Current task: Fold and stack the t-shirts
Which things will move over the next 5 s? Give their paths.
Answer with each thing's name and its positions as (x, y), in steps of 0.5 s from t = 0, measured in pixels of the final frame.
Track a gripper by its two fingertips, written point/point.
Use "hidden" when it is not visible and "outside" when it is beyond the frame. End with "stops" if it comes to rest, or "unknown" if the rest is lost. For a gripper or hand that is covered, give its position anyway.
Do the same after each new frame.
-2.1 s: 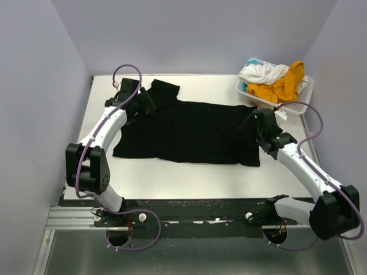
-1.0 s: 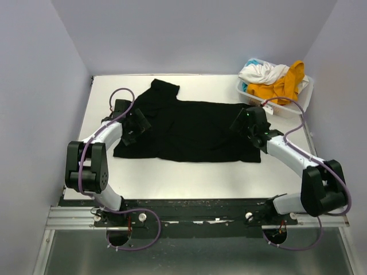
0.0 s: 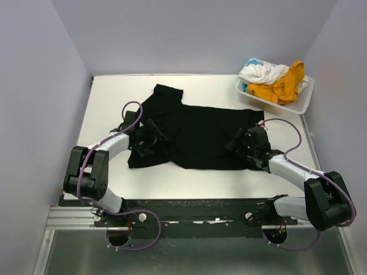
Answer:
black t-shirt: (193, 133) (197, 147) (193, 157) stops
robot's left gripper: (154, 151)/(167, 138) (147, 177)/(162, 165) (143, 188)/(158, 175) (148, 160)/(165, 149) (149, 101)/(163, 90) (149, 112)/(162, 101) (152, 114)/(167, 105) (158, 119)/(167, 114) (163, 119)/(163, 119) (162, 121)/(163, 121) (164, 122)/(165, 122)
robot's right gripper: (227, 145)/(242, 154) (241, 155)/(256, 167) (244, 159)/(259, 171) (243, 143)/(259, 154) (239, 139)/(255, 148) (238, 138)/(254, 147) (239, 138)/(255, 146) (240, 138)/(256, 147) (241, 138)/(257, 147) (243, 136)/(260, 146) (241, 118)/(257, 127)

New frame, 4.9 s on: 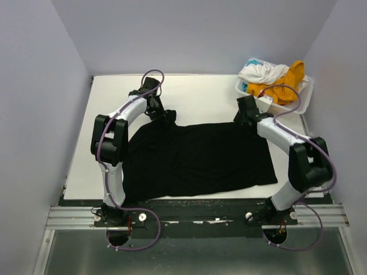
black t-shirt: (193, 158) (193, 158) (193, 158) (194, 158) (195, 160) (197, 164) (198, 170) (198, 171) (198, 171) (198, 172) (198, 175)
robot's left gripper: (164, 120)/(165, 120) (165, 124)/(165, 123) (165, 122)/(165, 122) (165, 122)/(165, 122) (165, 132)/(165, 132) (162, 145)/(163, 145) (156, 158)/(156, 158) (146, 187)/(166, 185) (158, 154)/(177, 150) (164, 171)/(182, 169) (172, 185)/(191, 188)
robot's right gripper: (242, 120)/(259, 129) (240, 116)/(255, 122) (248, 120)/(255, 124) (252, 121)/(252, 121) (252, 126)/(252, 126) (256, 129)/(256, 129) (258, 136)/(258, 136) (257, 146)/(271, 154) (236, 140)/(253, 147) (236, 140)/(254, 147) (264, 144)/(281, 156)

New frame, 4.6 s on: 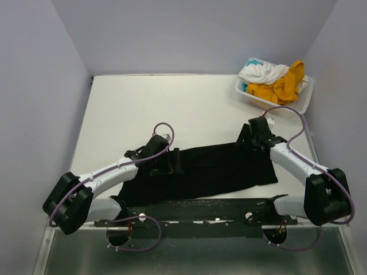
black t-shirt: (198, 174) (198, 175) (199, 177) (199, 179) (196, 163) (193, 147) (185, 149) (179, 151) stops
robot's left gripper: (166, 173)/(184, 171) (173, 189)/(191, 192) (167, 191)/(186, 193) (159, 173)/(178, 168) (165, 154)/(179, 142) (164, 107)/(174, 93) (177, 90)/(182, 75) (184, 88)/(190, 73) (147, 105)/(161, 96) (135, 139)/(151, 130) (137, 140)/(153, 131)
robot's right gripper: (239, 143)/(257, 150) (268, 146)/(284, 158) (266, 139)/(282, 153) (229, 143)/(245, 150) (233, 141)/(249, 149) (220, 151)/(234, 157) (193, 182)/(203, 183) (187, 158)/(201, 154) (168, 129)/(184, 126) (171, 140)/(179, 133) (161, 124)/(171, 119)

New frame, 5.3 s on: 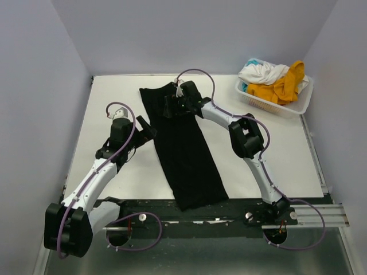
black t-shirt: (183, 144) (197, 133) (197, 134) (197, 135) (197, 136) (197, 138) (195, 137) (194, 123) (194, 120) (193, 117) (193, 117)
robot's left gripper: (139, 138)/(155, 130) (157, 139)/(173, 133) (165, 179)/(180, 176) (175, 186)/(183, 185) (178, 185)/(181, 184) (180, 195)/(180, 195) (183, 186)/(184, 186) (187, 137)/(187, 137) (180, 120)/(181, 120) (179, 116)/(179, 116) (176, 115)/(183, 113)
robot's right gripper: (165, 115)/(179, 111) (189, 99)/(204, 102) (202, 122)/(218, 123) (216, 174)/(227, 179) (213, 186)/(221, 190) (217, 196)/(217, 196) (211, 179)/(211, 179) (211, 143)/(211, 143) (215, 125)/(215, 125) (213, 121)/(213, 121) (210, 117)/(214, 118)

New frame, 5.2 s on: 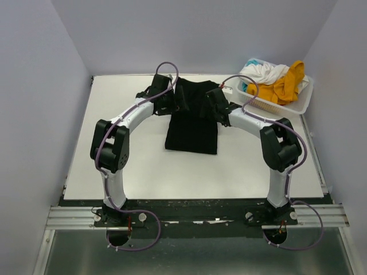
black t-shirt: (193, 116) (193, 116) (193, 116) (194, 116) (193, 120) (189, 135) (187, 149) (187, 147) (187, 141) (187, 135) (188, 133)
robot's left gripper: (171, 113)/(188, 108) (159, 140)/(176, 134) (163, 146)/(173, 142) (170, 145)/(171, 145) (170, 146)/(171, 146) (168, 163)/(169, 163) (160, 168)/(161, 168) (160, 149)/(160, 149) (161, 127)/(161, 127) (167, 116)/(167, 116) (163, 110)/(180, 104)
robot's right gripper: (204, 114)/(221, 118) (208, 133)/(225, 138) (208, 144)/(223, 150) (207, 147)/(219, 152) (212, 151)/(212, 151) (217, 162)/(217, 162) (217, 162)/(217, 162) (213, 145)/(213, 145) (211, 128)/(211, 128) (214, 118)/(214, 118) (208, 109)/(225, 113)

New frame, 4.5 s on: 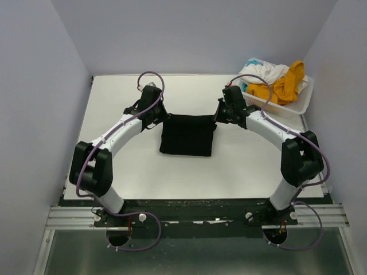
black t-shirt: (188, 135) (188, 133) (189, 131) (190, 131) (190, 131) (191, 131) (191, 129) (186, 122) (166, 110) (133, 94) (120, 87)
robot's left gripper: (167, 116)/(168, 116) (163, 110)/(180, 104) (179, 111)/(193, 105) (176, 117)/(189, 109) (171, 103)/(187, 96) (165, 131)/(180, 125) (168, 137)/(174, 134) (169, 125)/(170, 125) (149, 103)/(150, 103) (111, 86)/(112, 86) (105, 76)/(105, 76)
robot's right gripper: (214, 118)/(214, 118) (208, 109)/(225, 113) (190, 125)/(199, 129) (190, 132)/(201, 135) (193, 117)/(204, 119) (192, 115)/(205, 117) (203, 98)/(217, 98) (219, 103)/(235, 103) (231, 100)/(249, 102) (230, 106)/(249, 108) (230, 107)/(248, 110)

